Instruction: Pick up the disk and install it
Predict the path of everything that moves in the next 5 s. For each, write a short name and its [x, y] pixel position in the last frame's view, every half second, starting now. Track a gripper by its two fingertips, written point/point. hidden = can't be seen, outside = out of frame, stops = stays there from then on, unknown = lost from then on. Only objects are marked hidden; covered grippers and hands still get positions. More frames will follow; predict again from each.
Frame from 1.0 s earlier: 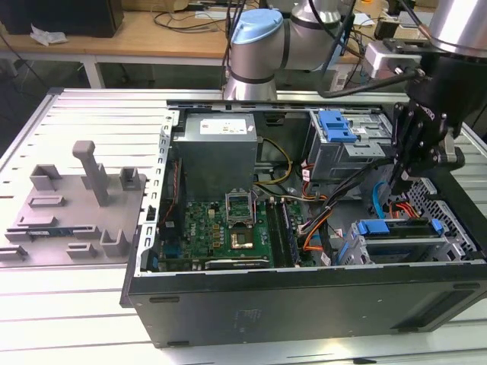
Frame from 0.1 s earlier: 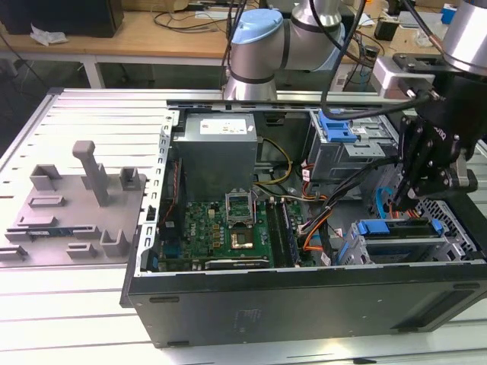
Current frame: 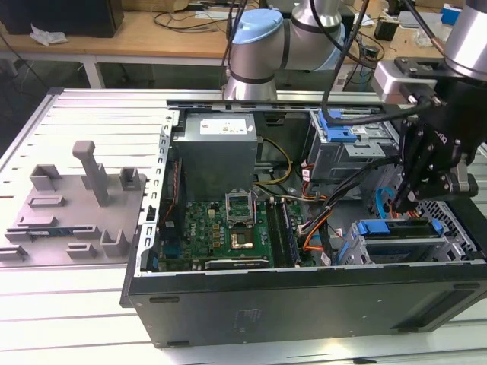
gripper: [403, 202]/[404, 206] [405, 206]/[407, 210] [404, 206]/[406, 210] [404, 206]/[406, 210] [405, 209]/[407, 212] [405, 210]/[407, 214] stops

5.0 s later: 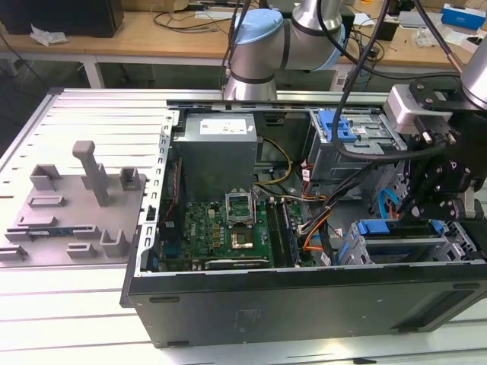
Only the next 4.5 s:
gripper: [406, 213]/[407, 217] [405, 214]/[407, 218] [405, 215]/[406, 219] [404, 215]/[406, 219] [403, 217]/[404, 221] [402, 213]/[406, 224] [403, 200]/[410, 217] [407, 197]/[407, 198] stops

